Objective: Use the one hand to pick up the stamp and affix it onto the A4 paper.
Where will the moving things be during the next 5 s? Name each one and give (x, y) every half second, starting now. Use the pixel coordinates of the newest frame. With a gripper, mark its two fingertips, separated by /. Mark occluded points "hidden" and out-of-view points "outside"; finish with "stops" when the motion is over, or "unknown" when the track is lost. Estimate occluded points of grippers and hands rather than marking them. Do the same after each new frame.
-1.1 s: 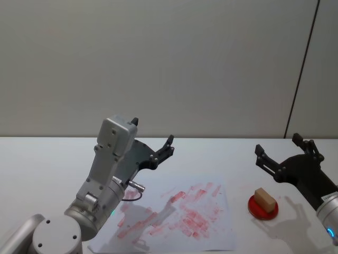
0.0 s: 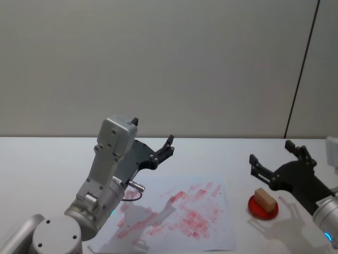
wooden block stamp: (265, 200) (265, 200) (265, 200) (265, 200) (265, 200) (266, 198) (256, 189) (233, 193) (224, 208) (222, 220) (220, 222)
robot's right gripper: (253, 158)/(287, 144) (253, 179)/(283, 162) (258, 195)/(286, 180) (256, 205)/(283, 190) (256, 203)/(274, 194) (263, 199)/(269, 195) (254, 190)/(260, 187) (231, 195)/(237, 190) (221, 211)/(227, 206) (220, 222)/(225, 217) (218, 227)/(223, 221)

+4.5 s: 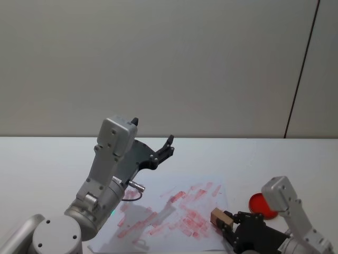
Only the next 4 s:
wooden block stamp: (222, 220) (220, 222) (219, 220) (223, 200) (242, 175) (259, 179) (267, 191) (269, 198) (267, 199)
robot's right gripper: (220, 222)/(225, 217) (218, 227)/(223, 221) (217, 228)/(222, 223) (221, 199)/(226, 194) (241, 175)/(247, 171) (258, 182)/(264, 177) (267, 194)/(273, 190) (265, 200)/(271, 196) (258, 201)/(272, 191)

